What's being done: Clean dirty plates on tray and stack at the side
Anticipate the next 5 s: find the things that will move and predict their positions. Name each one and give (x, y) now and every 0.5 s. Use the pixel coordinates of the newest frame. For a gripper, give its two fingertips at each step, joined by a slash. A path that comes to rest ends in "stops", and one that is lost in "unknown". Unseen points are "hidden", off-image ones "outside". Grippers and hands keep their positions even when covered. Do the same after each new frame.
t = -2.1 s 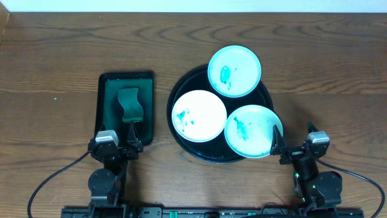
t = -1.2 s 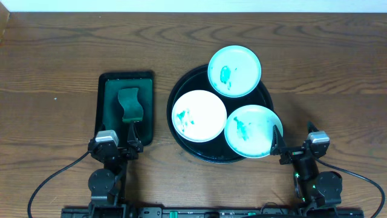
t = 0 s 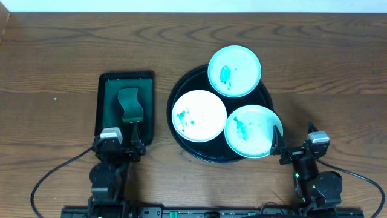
robot's left gripper: (110, 127)/(136, 125) (112, 120)/(138, 115) (125, 122)/(150, 117) (126, 120)/(150, 115) (127, 117)/(151, 111) (127, 117)/(151, 111) (127, 117)/(151, 111) (127, 117)/(151, 111) (127, 117)/(151, 111) (126, 116)/(150, 110) (128, 102)/(143, 98)
robot's right gripper: (275, 126)/(306, 123) (275, 126)/(306, 123) (275, 126)/(306, 123) (275, 131)/(307, 128) (277, 124)/(310, 124) (262, 125)/(291, 128) (222, 112)/(246, 105) (213, 110)/(231, 105) (212, 111)/(220, 109) (220, 109)/(220, 109) (221, 112)/(221, 112)

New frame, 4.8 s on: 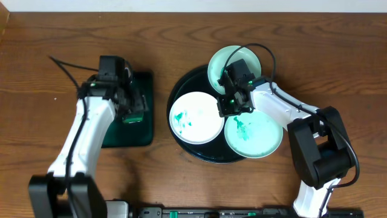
green sponge: (131, 105) (131, 105) (130, 104) (122, 85) (118, 74) (119, 70) (119, 70) (119, 74) (126, 104) (155, 102) (176, 114)
robot's left gripper: (125, 105)/(143, 101) (126, 104)/(139, 102) (129, 102)/(131, 102) (120, 86)/(121, 85) (116, 77)/(117, 77) (115, 73)/(117, 73) (115, 73)/(117, 73) (115, 78)/(117, 78) (124, 100)/(125, 100) (157, 99)/(158, 99) (179, 113)/(181, 113)

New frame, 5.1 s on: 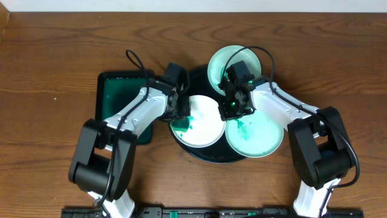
green sponge: (180, 117) (197, 121) (196, 127) (185, 113) (183, 105) (188, 104) (200, 107) (183, 102) (180, 112) (187, 121) (200, 118)
white plate: (198, 121) (198, 121) (198, 121) (195, 115) (193, 113) (194, 113) (195, 115) (194, 116) (193, 121) stops
mint green plate: (254, 131) (254, 131) (254, 131) (245, 139) (242, 142) (242, 142) (244, 142) (245, 141) (248, 135) (250, 132) (250, 132)
mint green plate: (235, 71) (235, 71) (235, 71) (244, 77) (248, 79) (248, 79) (246, 78) (244, 77) (235, 74) (230, 73) (230, 73)
robot's left gripper: (181, 113)/(182, 113) (201, 119)/(202, 119) (196, 125)/(198, 125) (183, 108)/(185, 108) (173, 101)/(175, 101) (188, 98)/(190, 99) (203, 105)/(204, 105) (181, 99)/(182, 100) (175, 110)/(176, 111) (188, 121)/(189, 121) (199, 113)/(200, 114)

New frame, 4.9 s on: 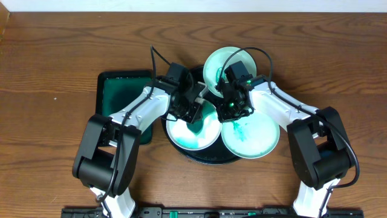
green sponge: (200, 119) (198, 116) (188, 116) (179, 115) (179, 112) (178, 109) (169, 109) (148, 111) (126, 113) stops
white plate: (193, 124) (193, 124) (193, 124) (193, 124) (196, 124) (198, 124) (200, 125) (199, 124) (198, 124) (204, 112) (207, 110)
robot's left gripper: (200, 115)/(201, 116) (195, 113)/(197, 113) (175, 114)/(176, 114) (187, 117)/(188, 117) (202, 119)/(203, 120) (194, 118)/(195, 118) (160, 103)/(162, 103) (118, 101)/(120, 100) (116, 112)/(135, 105) stops
robot's right gripper: (220, 119)/(220, 119) (220, 118)/(220, 118) (218, 118)/(218, 118) (220, 118)/(220, 118) (223, 117)/(223, 117) (223, 117)/(223, 117) (222, 117)/(222, 117) (221, 116)/(221, 116) (221, 116)/(221, 116) (223, 99)/(223, 99) (232, 95)/(232, 95)

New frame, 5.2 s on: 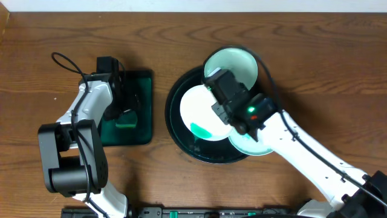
white plate: (208, 113) (213, 101) (217, 95) (221, 92) (221, 91) (220, 91) (221, 87) (294, 65) (318, 76) (317, 84) (313, 88)
robot's right gripper: (228, 96)/(228, 96) (231, 83)/(231, 83) (222, 82)/(222, 82) (232, 76)/(232, 76) (231, 78)/(231, 78) (227, 86)/(227, 86) (242, 85)/(242, 85) (324, 69)/(324, 69) (349, 91)/(349, 91) (333, 96)/(340, 102) (316, 73)/(331, 79)

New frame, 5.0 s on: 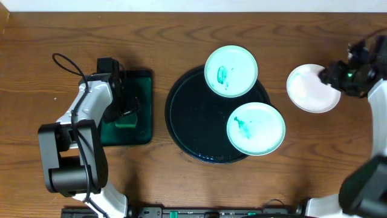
green sponge: (126, 113) (127, 113) (127, 113) (128, 113) (130, 113) (130, 112) (148, 106) (186, 107) (210, 118) (223, 123) (232, 132)
mint green plate: (256, 129) (256, 129) (255, 128) (249, 121) (230, 123) (225, 125) stops
robot's left gripper: (117, 116)/(137, 108) (120, 117)/(140, 108) (120, 117)/(140, 109) (120, 117)/(140, 109) (125, 116)/(135, 112) (131, 113)/(132, 112) (138, 96)/(139, 95) (187, 107)/(188, 107) (211, 120)/(212, 120) (231, 130)/(233, 130) (229, 135)/(230, 135)
robot's right gripper: (316, 73)/(331, 79) (274, 105)/(289, 108) (274, 133)/(286, 139) (273, 132)/(273, 132) (251, 127)/(251, 127) (250, 129)/(250, 129) stops

